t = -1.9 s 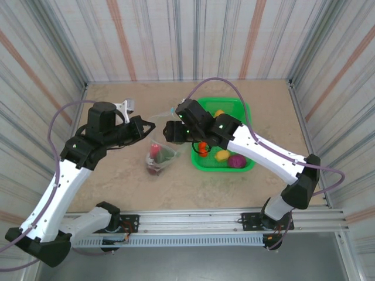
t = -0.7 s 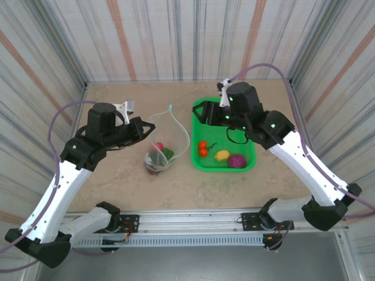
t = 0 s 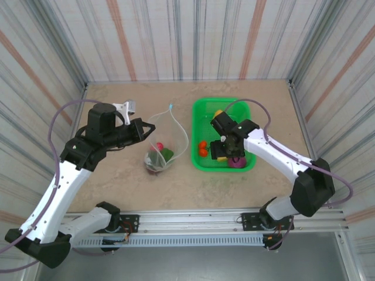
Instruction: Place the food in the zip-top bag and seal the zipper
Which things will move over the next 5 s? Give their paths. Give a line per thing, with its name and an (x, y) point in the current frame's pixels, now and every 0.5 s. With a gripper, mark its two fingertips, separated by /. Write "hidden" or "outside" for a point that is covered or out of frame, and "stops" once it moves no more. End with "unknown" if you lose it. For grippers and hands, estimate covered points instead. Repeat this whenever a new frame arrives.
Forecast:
yellow lemon: (222, 155) (221, 156) (221, 155) hidden (181, 123) (178, 132) (175, 144) (173, 150) (173, 153) stops
dark green vegetable: (156, 158) (155, 158) (155, 158) (155, 158) (155, 158) (158, 160) (161, 162) stops
robot's right gripper: (214, 155)/(232, 154) (214, 158)/(231, 154) (213, 157)/(226, 154) (216, 140)/(230, 138) (187, 118)/(201, 113) (157, 136)/(172, 131) (161, 138)/(179, 132) (162, 131)/(179, 126) (208, 118)/(225, 118) (213, 118)/(231, 120) (215, 111)/(230, 113)

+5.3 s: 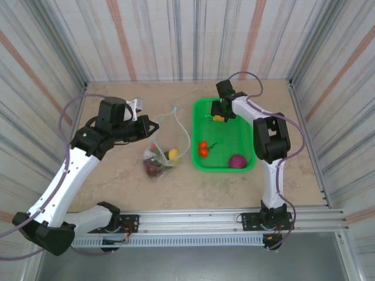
orange-yellow fruit: (220, 116) (220, 116) (220, 110) (199, 118) (172, 129) (167, 139) (166, 142) (165, 146) stops
green avocado: (165, 156) (165, 156) (165, 156) (164, 155) (162, 153) (159, 153) (158, 154) (158, 155) (161, 156) stops
robot's left gripper: (158, 127)/(158, 127) (158, 127)/(158, 127) (157, 127)/(157, 127) (157, 126)/(157, 126) (158, 127)/(158, 127) (156, 127)/(156, 127) (156, 127)/(156, 127) (157, 130)/(157, 130) (157, 131)/(157, 131) (157, 134)/(157, 134) (156, 135)/(156, 135)
robot's right gripper: (214, 112)/(227, 114) (216, 114)/(225, 116) (218, 110)/(228, 111) (202, 109)/(213, 107) (169, 130)/(178, 126) (165, 138)/(178, 133) (163, 134)/(177, 129) (194, 122)/(210, 119) (216, 147)/(233, 146) (227, 158)/(245, 158) (225, 162)/(240, 161)

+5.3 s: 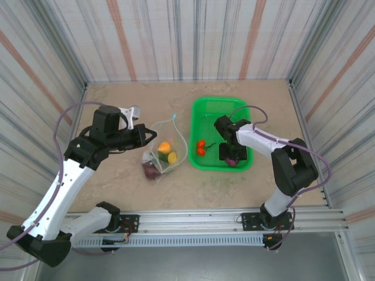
purple onion: (232, 159) (207, 136) (178, 133) (165, 138) hidden hidden (161, 147) stops
pair of small tomatoes: (201, 148) (201, 148) (201, 148) (201, 148) (201, 148) (201, 148) (201, 148) (202, 148) (203, 148) (194, 142) (183, 134)
robot's left gripper: (156, 135)/(156, 135) (155, 134)/(155, 134) (155, 134)/(155, 134) (154, 132)/(154, 132) (153, 132)/(153, 132) (151, 133)/(151, 133) (148, 135)/(148, 135) (148, 135)/(148, 135) (151, 136)/(151, 136) stops
robot's right gripper: (224, 159)/(239, 158) (206, 131)/(221, 129) (165, 143)/(178, 137) (160, 145)/(174, 140) (156, 145)/(174, 140) (163, 135)/(178, 130) (204, 137)/(217, 139) (198, 148)/(211, 148) (198, 151)/(210, 150) (203, 147)/(211, 146) (201, 130)/(210, 128)

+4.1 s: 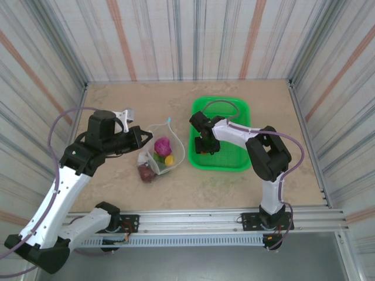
yellow lemon: (169, 160) (169, 160) (169, 160) hidden hidden hidden hidden (169, 160) (169, 159) (172, 152) hidden
pair of small tomatoes: (203, 148) (192, 140) (181, 132) (172, 142) (166, 163) (166, 162) (165, 162) (165, 162) (165, 161) (166, 154) (168, 147)
green avocado: (159, 157) (159, 157) (159, 157) (159, 157) (158, 157) (158, 158) (158, 158) (158, 158) (158, 158) (159, 154) (160, 147)
robot's left gripper: (151, 136)/(151, 136) (151, 136)/(151, 136) (151, 136)/(151, 136) (151, 135)/(151, 135) (152, 135)/(152, 135) (152, 137)/(152, 137) (153, 138)/(153, 138) (152, 138)/(152, 138) (152, 138)/(152, 138) (144, 135)/(154, 136) (120, 123)/(132, 125)
robot's right gripper: (199, 151)/(210, 150) (204, 142)/(212, 141) (192, 130)/(202, 127) (165, 153)/(174, 146) (160, 151)/(173, 142) (177, 134)/(188, 129) (169, 137)/(177, 134) (174, 137)/(182, 132) (169, 138)/(175, 135) (168, 125)/(168, 125) (154, 113)/(154, 113)

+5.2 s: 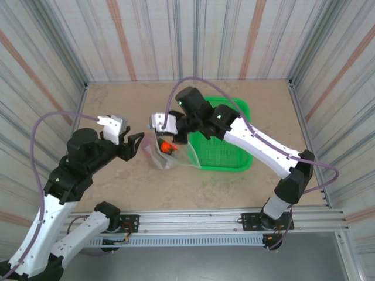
clear zip-top bag: (168, 150) (170, 162) (170, 164) (170, 164) (171, 165) (171, 164) (172, 164) (172, 164) (172, 164) (171, 163) (164, 164)
yellow lemon: hidden (162, 143) (160, 146) (160, 147) (160, 148) (159, 149) (158, 150) (158, 150) (158, 150) (157, 150) (154, 158)
orange-yellow fruit: hidden (145, 149) hidden hidden hidden hidden hidden hidden hidden hidden (134, 182)
pair of small tomatoes: (168, 147) (165, 159) (166, 165) (165, 164) (165, 164) (167, 164) (168, 164) (168, 164) (168, 164) (166, 163) (161, 168)
red apple: (149, 149) hidden hidden hidden hidden (154, 176) (154, 176) (154, 176) (154, 176) (151, 176) (147, 186)
robot's left gripper: (131, 128)/(144, 134) (158, 157)/(164, 174) (165, 158)/(168, 165) (166, 161)/(166, 164) (166, 163)/(166, 163) (166, 161)/(166, 161) (166, 161)/(166, 161) (166, 161)/(166, 161) (166, 161)/(166, 161) (162, 158)/(162, 158) (143, 143)/(143, 143)
robot's right gripper: (158, 135)/(158, 135) (172, 159)/(172, 159) (171, 164)/(171, 164) (171, 165)/(171, 165) (175, 165)/(174, 160) (172, 167)/(170, 159) (166, 163)/(165, 155) (163, 162)/(163, 159) (165, 162)/(165, 160) (166, 159)/(165, 158) (181, 151)/(181, 149)

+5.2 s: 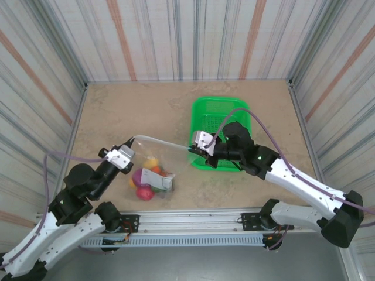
clear zip-top bag: (159, 166) (158, 159) (158, 152) (163, 140) (162, 140) (160, 139) (158, 139) stops
green plastic basket: (220, 134) (220, 134) (220, 134) (220, 134) (220, 134) (217, 133) (213, 133) stops
yellow lemon: (151, 163) (155, 160) (158, 157) (156, 149) (156, 148) stops
orange-yellow fruit: (134, 182) (136, 180) (138, 177) (141, 162) stops
purple onion: (141, 178) (142, 174) (142, 170) (144, 149) stops
pair of small tomatoes: (159, 172) (166, 169) (172, 166) hidden hidden hidden hidden hidden hidden hidden hidden
green avocado: hidden hidden (165, 171) (166, 148) (166, 145) (166, 144) (166, 144) stops
red apple: (145, 193) (147, 189) (149, 186) (148, 167) stops
dark red fruit: (167, 187) (168, 185) (169, 183) (168, 167) stops
dark green vegetable: (157, 187) (159, 182) (161, 177) (160, 157) (161, 156) stops
robot's left gripper: (132, 138)/(132, 138) (127, 137)/(127, 137) (123, 122)/(123, 122) (140, 110)/(142, 110) (127, 99)/(147, 98) (110, 124)/(131, 127) (109, 134)/(128, 133) (108, 129)/(127, 129) (118, 130)/(137, 132) stops
robot's right gripper: (190, 150)/(191, 149) (197, 147)/(198, 146) (193, 126)/(194, 125) (198, 103)/(207, 99) (243, 102)/(267, 101) (268, 128)/(289, 132) (242, 135)/(260, 135) (250, 131)/(268, 132) stops

